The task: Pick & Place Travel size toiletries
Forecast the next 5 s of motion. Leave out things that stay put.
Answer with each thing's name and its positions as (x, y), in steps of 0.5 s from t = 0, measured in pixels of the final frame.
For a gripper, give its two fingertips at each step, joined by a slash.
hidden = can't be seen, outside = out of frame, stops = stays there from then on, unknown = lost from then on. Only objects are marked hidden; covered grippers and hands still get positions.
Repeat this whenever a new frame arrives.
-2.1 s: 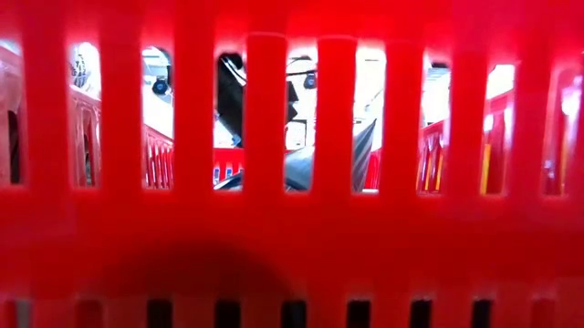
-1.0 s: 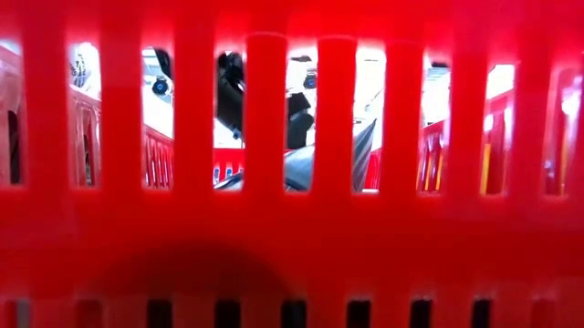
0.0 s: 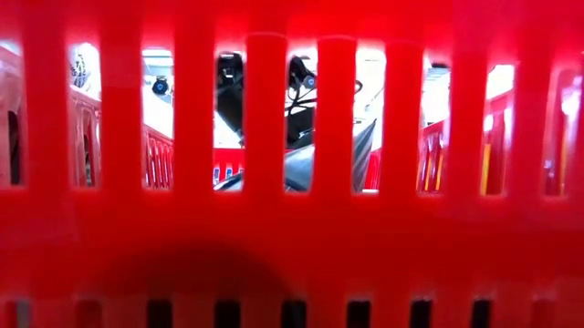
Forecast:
left gripper: (290, 175)/(314, 166) (261, 186)/(287, 180) (237, 194)/(265, 191) (239, 189)/(265, 186) (245, 170)/(267, 164) (246, 168)/(268, 162) (246, 166)/(268, 160) (241, 173)/(265, 169) (232, 186)/(260, 184) (228, 194)/(256, 193) (231, 196)/(251, 195)

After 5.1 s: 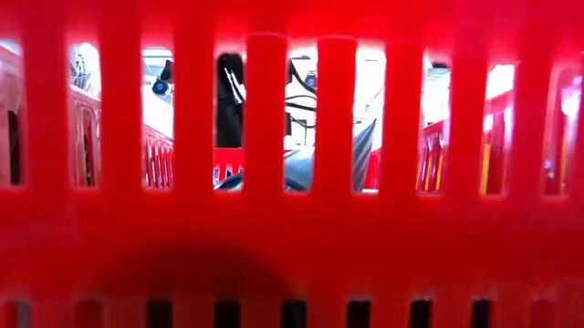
green toiletry package: hidden hidden hidden hidden hidden hidden hidden (288, 62) (292, 56) (297, 46) (301, 39)
left gripper: (232, 196)/(250, 195) (236, 196)/(246, 195) (237, 196)/(245, 195) (237, 196)/(245, 195) (237, 196)/(245, 195) (232, 179)/(241, 179) (258, 134)/(266, 131) (285, 89)/(292, 84) (294, 64)/(300, 58) (291, 52)/(297, 46) (288, 42)/(294, 36)

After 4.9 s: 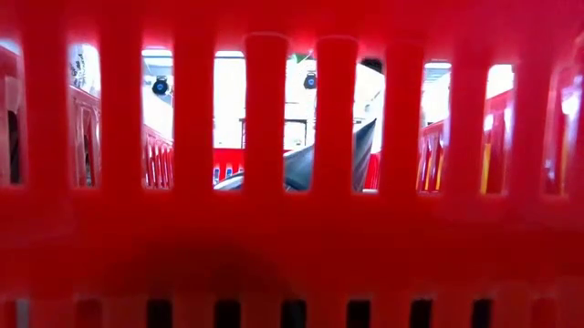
green toiletry package: (301, 38) (302, 40) (302, 42) (302, 43) (302, 43) (302, 44) (305, 53) (359, 83) hidden hidden hidden
left gripper: (288, 42)/(294, 36) (288, 42)/(294, 36) (288, 43)/(294, 37) (288, 44)/(294, 38) (288, 44)/(294, 38) (287, 46)/(295, 36) (283, 51)/(296, 31) (290, 60)/(308, 55) (289, 64)/(307, 55) stops
right gripper: (328, 53)/(334, 29) (312, 57)/(320, 32) (309, 58)/(316, 35) (307, 59)/(313, 38) (307, 57)/(311, 46) (307, 58)/(310, 50) (308, 65)/(313, 57) (368, 89)/(376, 86) (391, 128)/(400, 128) (408, 158)/(420, 161) (398, 150)/(422, 156)

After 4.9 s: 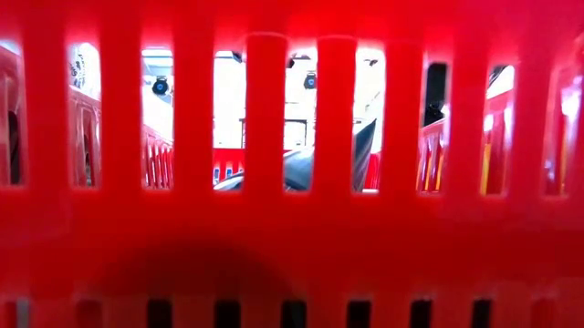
left gripper: (288, 67)/(307, 56) (288, 69)/(305, 56) (287, 70)/(304, 56) (287, 68)/(303, 55) (276, 98)/(293, 85) (261, 135)/(281, 123) (254, 155)/(275, 144) (251, 164)/(273, 153) (240, 173)/(264, 164) (230, 181)/(255, 175) (219, 188)/(243, 183)
right gripper: (403, 155)/(425, 160) (379, 130)/(407, 140) (343, 93)/(363, 104) (333, 81)/(349, 93) (332, 84)/(347, 95) (330, 88)/(346, 99) stops

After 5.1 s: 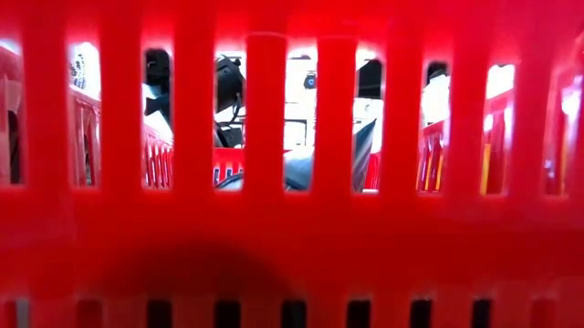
small white packet: hidden hidden hidden hidden hidden hidden (265, 121) (287, 84) (293, 75) (297, 82) (300, 86)
left gripper: (217, 189)/(241, 184) (219, 190)/(237, 187) (224, 190)/(233, 187) (225, 190)/(231, 188) (225, 187)/(231, 185) (238, 167)/(244, 164) (257, 124)/(261, 120) (287, 80)/(289, 77) (294, 71)/(296, 68) (301, 77)/(303, 75) (305, 82)/(307, 79)
right gripper: (329, 91)/(345, 102) (329, 91)/(345, 102) (329, 91)/(345, 102) (329, 91)/(345, 102) (329, 91)/(345, 102) (329, 91)/(345, 102) (347, 57)/(367, 77) (333, 51)/(350, 73) (325, 68)/(338, 91) (306, 68)/(315, 91) (295, 71)/(301, 89)

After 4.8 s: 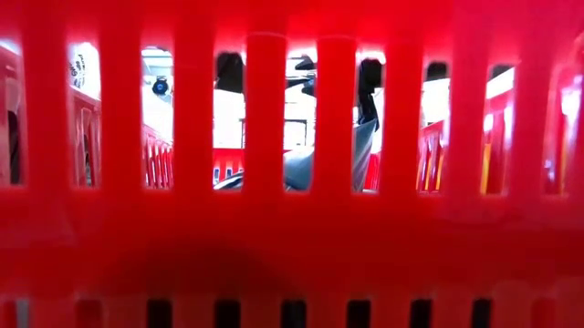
left gripper: (306, 81)/(308, 78) (304, 83)/(306, 80) (302, 86)/(304, 83) (302, 86)/(304, 83) (294, 91)/(300, 80) (277, 93)/(288, 75) (265, 93)/(274, 75) (249, 105)/(259, 90) (222, 107)/(231, 101) stops
right gripper: (295, 67)/(302, 90) (296, 76)/(300, 88) (288, 80)/(291, 84) (288, 80)/(290, 84) (287, 81)/(290, 85) (286, 76)/(289, 80) (297, 56)/(301, 61) (327, 38)/(331, 43) (348, 38)/(352, 43) (392, 43)/(397, 47) (309, 71)/(318, 78)

